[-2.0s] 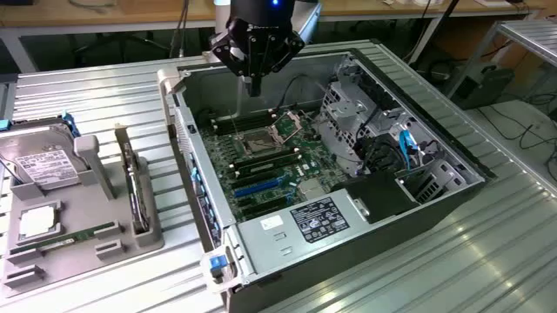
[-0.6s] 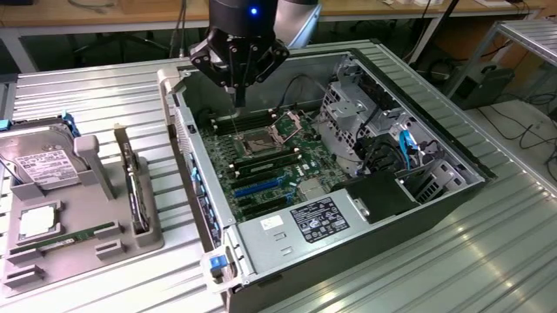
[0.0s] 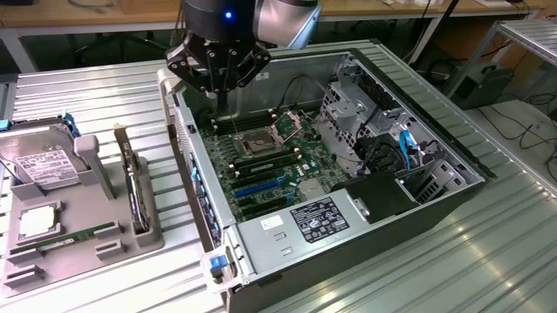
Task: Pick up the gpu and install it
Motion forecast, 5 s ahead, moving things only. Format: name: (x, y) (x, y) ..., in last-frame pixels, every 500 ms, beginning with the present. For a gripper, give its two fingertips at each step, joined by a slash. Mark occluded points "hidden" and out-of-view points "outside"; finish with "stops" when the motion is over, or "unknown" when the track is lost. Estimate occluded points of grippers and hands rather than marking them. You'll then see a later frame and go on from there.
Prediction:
gripper: (222, 108)/(221, 108) (206, 112)/(206, 112) (184, 119)/(183, 119) (161, 127)/(161, 127) (138, 135)/(137, 135) (120, 143)/(119, 144) (118, 144)/(118, 145) (118, 144)/(118, 145) (118, 144)/(118, 145) (122, 144)/(114, 145) (131, 143)/(104, 148)

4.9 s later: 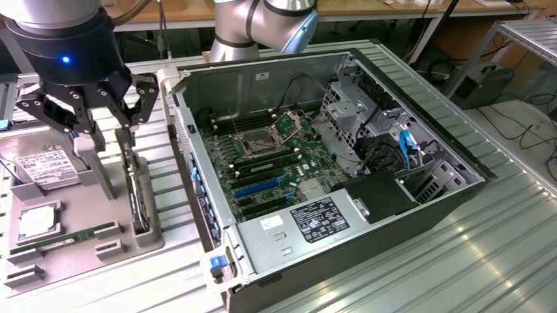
gripper: (130, 143)/(106, 147) (130, 147)/(104, 152) (131, 151)/(106, 156) (133, 156)/(108, 161) (135, 162)/(110, 167) (137, 167)/(113, 172) (139, 173)/(116, 178) (141, 179)/(118, 183) (143, 183)/(120, 187) (144, 186)/(122, 191) (145, 189)/(124, 194)

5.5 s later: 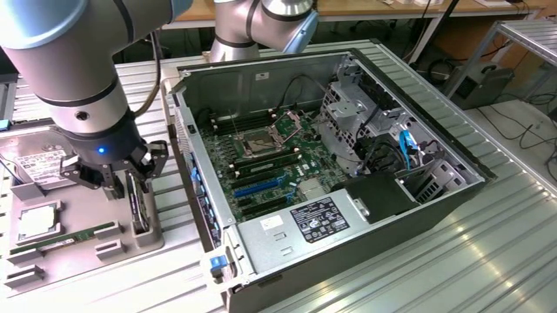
graphics card: (133, 185) (133, 185) (133, 185) (133, 186) (132, 186) (133, 186) (134, 184) (133, 180) (129, 171) (125, 162) (121, 152)
gripper: (146, 190)/(124, 194) (145, 188)/(124, 193) (145, 189)/(124, 193) (141, 190)/(129, 192) (140, 190)/(130, 192) (140, 190)/(129, 192) (140, 189)/(129, 192) (139, 187)/(129, 190) (135, 175)/(123, 178) (131, 164)/(119, 167) (126, 149)/(113, 152)

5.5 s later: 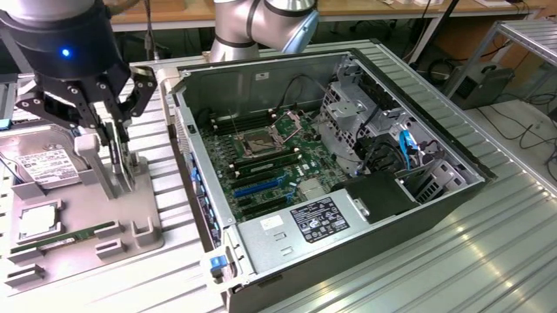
graphics card: (117, 143) (126, 125) (137, 109) (156, 96) (178, 95) (199, 96) (220, 97) (241, 97) (260, 99) (277, 100) (294, 102)
gripper: (124, 137)/(110, 140) (131, 121)/(117, 124) (145, 106)/(130, 109) (163, 91)/(147, 94) (184, 87)/(169, 89) (204, 84)/(190, 87) (223, 83)/(210, 85) (245, 84)/(232, 86) (265, 87)/(253, 89) (283, 91)/(272, 93) (300, 95)/(290, 97)

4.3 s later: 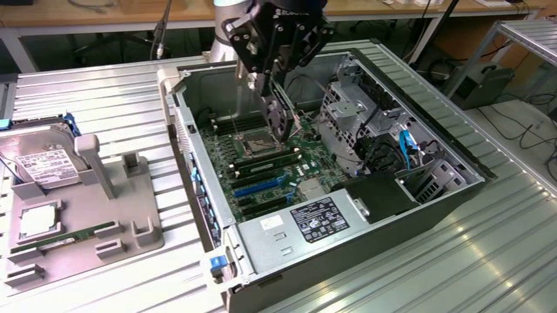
graphics card: (271, 100) (287, 101) (295, 102) (296, 103) (296, 103) (295, 104) (293, 104) (292, 104) (290, 104) stops
gripper: (274, 89)/(263, 91) (294, 93)/(284, 95) (302, 97)/(292, 99) (302, 97)/(292, 99) (302, 97)/(292, 99) (302, 97)/(292, 99) (302, 98)/(292, 100) (300, 99)/(291, 102) (299, 100)/(291, 104) stops

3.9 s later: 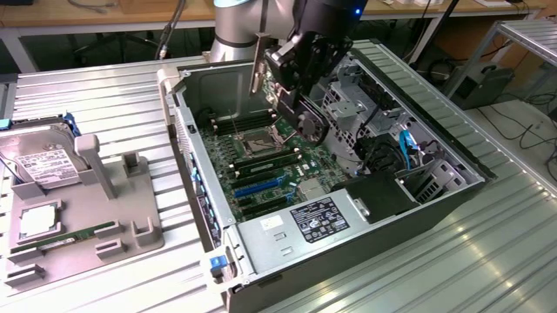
graphics card: (291, 104) (289, 105) (288, 105) (286, 105) (285, 106) (285, 107) (284, 108) (284, 109) (284, 111) (283, 114) (283, 116)
gripper: (299, 100)/(291, 103) (298, 101)/(290, 105) (297, 102)/(290, 107) (296, 103)/(291, 108) (296, 103)/(292, 109) (297, 103)/(294, 110) (298, 104)/(295, 111) (297, 105)/(296, 112) stops

